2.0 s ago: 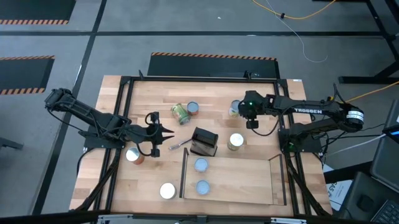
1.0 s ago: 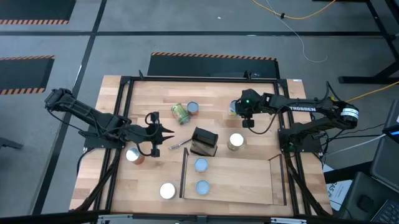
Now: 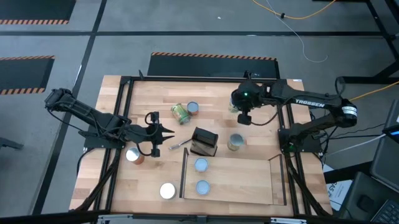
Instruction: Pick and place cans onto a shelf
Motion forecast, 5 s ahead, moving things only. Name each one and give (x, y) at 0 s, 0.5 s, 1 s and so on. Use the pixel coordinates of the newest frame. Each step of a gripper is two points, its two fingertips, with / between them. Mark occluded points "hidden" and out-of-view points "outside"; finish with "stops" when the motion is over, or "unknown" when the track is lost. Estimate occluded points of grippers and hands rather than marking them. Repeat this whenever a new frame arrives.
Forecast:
small yellow-green can: (235, 104) (229, 125) (224, 149) (221, 162) (219, 164) stops
robot's left gripper: (175, 133)/(175, 136) (175, 133)/(175, 136) (175, 133)/(175, 136) (175, 133)/(175, 136) (175, 133)/(175, 136) (175, 133)/(175, 136) (175, 133)/(175, 136) (175, 133)/(175, 136) (175, 133)/(175, 136) (180, 123)/(180, 126) (183, 91)/(184, 94)
robot's right gripper: (235, 107)/(235, 107) (227, 126)/(227, 126) (223, 155)/(223, 154) (218, 167)/(218, 166) (217, 170)/(217, 170) (216, 170)/(216, 170) (217, 171)/(217, 170) (217, 172)/(217, 169) (222, 168)/(222, 164) (235, 148)/(236, 144) (238, 142)/(239, 139)

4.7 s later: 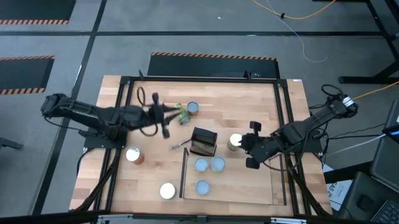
robot's left gripper: (182, 108)/(183, 111) (188, 88)/(189, 91) (192, 88)/(193, 91) (193, 90)/(195, 94) (190, 100)/(191, 104) (193, 110)/(193, 113) stops

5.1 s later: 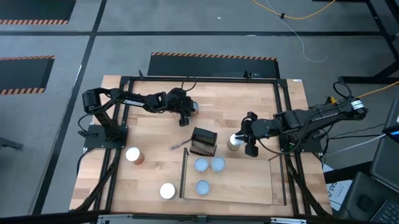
small green and orange can: (193, 108) (196, 99) (195, 91) (197, 117) (210, 149) (224, 177) (224, 185) (221, 185) stops
robot's left gripper: (195, 111)/(195, 111) (198, 101)/(198, 101) (194, 95)/(194, 95) (193, 122)/(193, 122) (202, 153)/(202, 153) (226, 188)/(226, 188) (223, 194)/(223, 194) (220, 192)/(220, 192) (220, 192)/(220, 193) (221, 191)/(219, 194) (220, 192)/(218, 196)
robot's right gripper: (236, 138)/(236, 135) (236, 138)/(236, 135) (236, 138)/(236, 135) (236, 140)/(236, 137) (240, 143)/(239, 140) (249, 140)/(248, 137) (248, 141)/(248, 137) (247, 141)/(247, 137) (244, 140)/(244, 137) (244, 143)/(243, 140) (236, 165)/(235, 162)

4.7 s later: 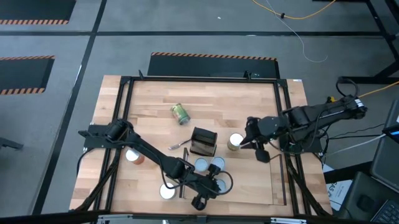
small green and orange can: (219, 186) (219, 186) (219, 186) (219, 186) (219, 186) (219, 186) (219, 186) (219, 186) (222, 186) (230, 185) (238, 185)
robot's left gripper: (221, 191)/(219, 195) (217, 190)/(215, 194) (206, 186)/(204, 190) stops
robot's right gripper: (241, 149)/(241, 145) (232, 177)/(231, 173) (227, 188)/(224, 185) (226, 189)/(224, 186) (227, 192)/(224, 189) (224, 195)/(221, 192) (220, 196)/(218, 192) (226, 194)/(223, 191) (225, 194)/(222, 191) (225, 195)/(225, 194) (237, 192)/(237, 192)

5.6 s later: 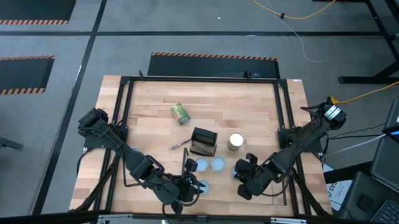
small green and orange can: (239, 174) (239, 174) (238, 174) (238, 174) (238, 175) (235, 177) (223, 186) stops
robot's left gripper: (206, 187)/(204, 191) (206, 187)/(204, 191) (206, 187)/(204, 191) (206, 187)/(204, 191) (206, 187)/(204, 191) (206, 187)/(204, 191) (206, 187)/(204, 191) (206, 187)/(204, 191) (206, 187)/(204, 191) (206, 187)/(204, 191) (184, 184)/(183, 189)
robot's right gripper: (235, 177)/(235, 177) (234, 179)/(235, 175) (235, 187)/(235, 183) (239, 183)/(239, 179) (240, 182)/(239, 179) (235, 185)/(235, 184) (224, 193)/(223, 192) (222, 193)/(222, 192) (222, 194)/(221, 192) (222, 194)/(221, 192) (228, 189)/(227, 187)

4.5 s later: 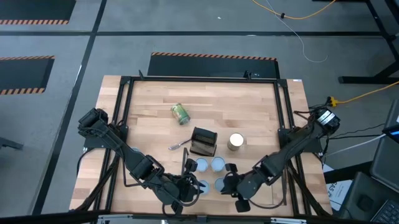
tall red and yellow can: (135, 156) (135, 156) (135, 156) (135, 156) (135, 156) (134, 154) (134, 154) (137, 158) (142, 164) (159, 174) (190, 187)
robot's left gripper: (206, 187)/(204, 191) (184, 184)/(183, 189) (143, 161)/(144, 165) (131, 159)/(132, 163) (131, 158)/(132, 162) (133, 158)/(134, 162) (134, 156)/(135, 159) (138, 160)/(138, 160) (142, 166)/(142, 166) (150, 179)/(150, 179) (179, 190)/(179, 190)
robot's right gripper: (222, 194)/(221, 192) (228, 189)/(227, 187) (228, 189)/(227, 187) (228, 189)/(227, 187) (228, 189)/(227, 187) (228, 189)/(227, 187) (228, 189)/(227, 187) (228, 189)/(227, 187) (228, 189)/(227, 187) (228, 189)/(227, 187) (234, 190)/(233, 188)

